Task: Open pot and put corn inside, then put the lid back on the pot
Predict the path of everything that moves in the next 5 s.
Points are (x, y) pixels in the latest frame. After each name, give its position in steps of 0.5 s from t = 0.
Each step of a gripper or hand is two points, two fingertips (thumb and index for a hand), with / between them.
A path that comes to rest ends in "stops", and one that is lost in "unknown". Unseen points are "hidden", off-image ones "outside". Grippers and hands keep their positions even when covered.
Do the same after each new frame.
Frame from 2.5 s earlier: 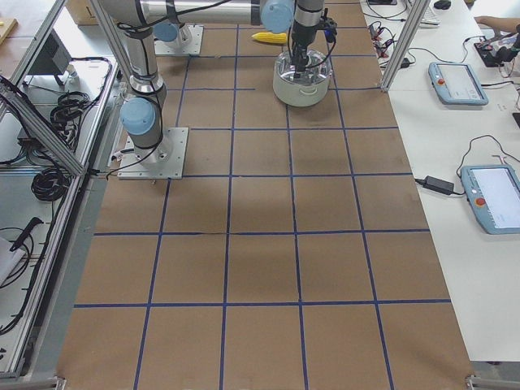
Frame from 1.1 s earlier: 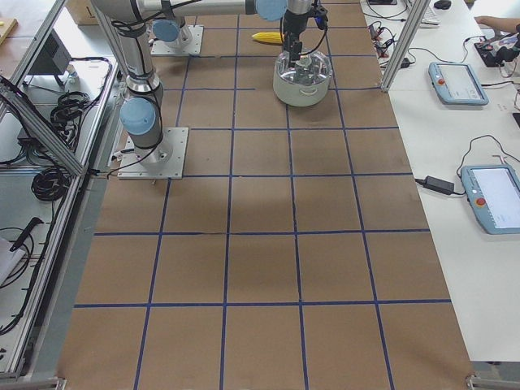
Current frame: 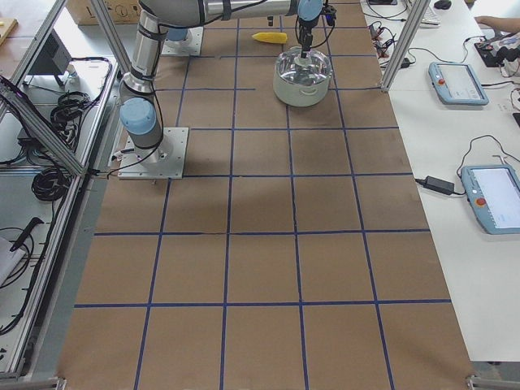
glass pot lid: (303, 67) (303, 67) (304, 66) (306, 66) (307, 66) (310, 80) (314, 106) (318, 132) stops
yellow corn cob: (270, 37) (270, 37) (270, 36) (269, 34) (269, 32) (269, 29) (270, 26) (272, 23) (291, 44) (303, 58) hidden
robot's left gripper: (273, 15)/(271, 24) (278, 24)/(276, 33) (279, 29)/(277, 38) (278, 32)/(277, 40) (280, 32)/(279, 37) (277, 22)/(277, 24) (280, 11)/(281, 14) (282, 21)/(284, 24) (297, 44)/(299, 47) (315, 56)/(317, 59) (317, 61)/(319, 64)
robot's right gripper: (300, 45)/(303, 58) (303, 51)/(305, 64) (304, 55)/(305, 65) (304, 57)/(305, 64) (306, 51)/(307, 58) (315, 66)/(317, 74) (320, 100)/(323, 109) (320, 120)/(323, 130) stops

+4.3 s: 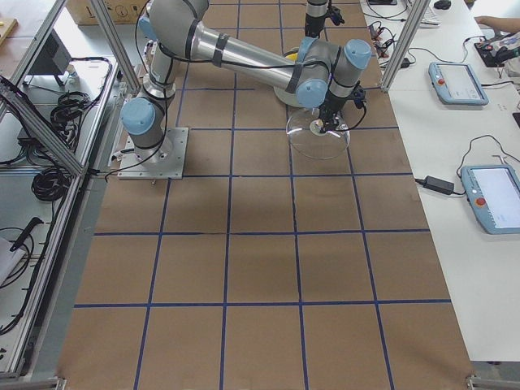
glass pot lid: (318, 134) (318, 133) (319, 132) (319, 132) (319, 110) (318, 87) (316, 71) (311, 67) stops
yellow corn cob: (303, 58) hidden hidden hidden hidden hidden (306, 80) stops
human hand: (481, 24)/(474, 19) (481, 24)/(474, 19) (481, 24)/(474, 19) (481, 24)/(474, 19) (485, 19)/(478, 16) (489, 15)/(483, 11) (492, 12)/(485, 9) outside outside outside outside
robot's left gripper: (311, 53)/(313, 56) (318, 59)/(319, 63) (317, 61)/(318, 64) (316, 57)/(319, 66) (318, 45)/(320, 58) (306, 20)/(305, 32) outside/(285, 6) outside/(278, 2) stops
robot's right gripper: (320, 122)/(322, 132) (320, 122)/(323, 132) (320, 121)/(323, 131) (321, 120)/(324, 130) (325, 109)/(328, 120) (323, 76)/(326, 85) (311, 52)/(313, 60) (306, 48)/(307, 55) (309, 53)/(309, 61) stops

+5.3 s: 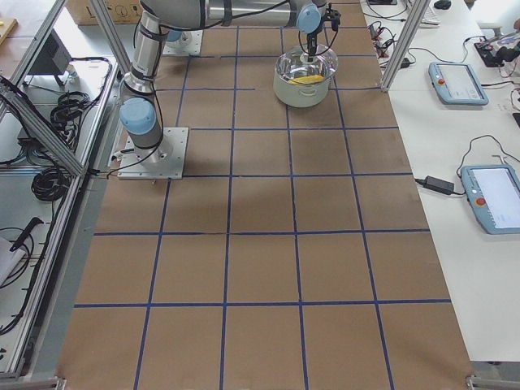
human hand: outside outside outside outside (517, 30)/(514, 26) (505, 28)/(501, 24) (491, 25)/(486, 21) (481, 23)/(474, 19) stops
robot's left gripper: outside outside outside outside/(271, 0) outside/(265, 3) outside/(266, 1) outside stops
robot's right gripper: (309, 53)/(310, 61) (309, 54)/(309, 61) (306, 54)/(307, 61) (305, 55)/(306, 63) (305, 55)/(306, 63) (307, 53)/(308, 64) (311, 49)/(316, 63) (295, 52)/(303, 68) (292, 47)/(300, 63) stops

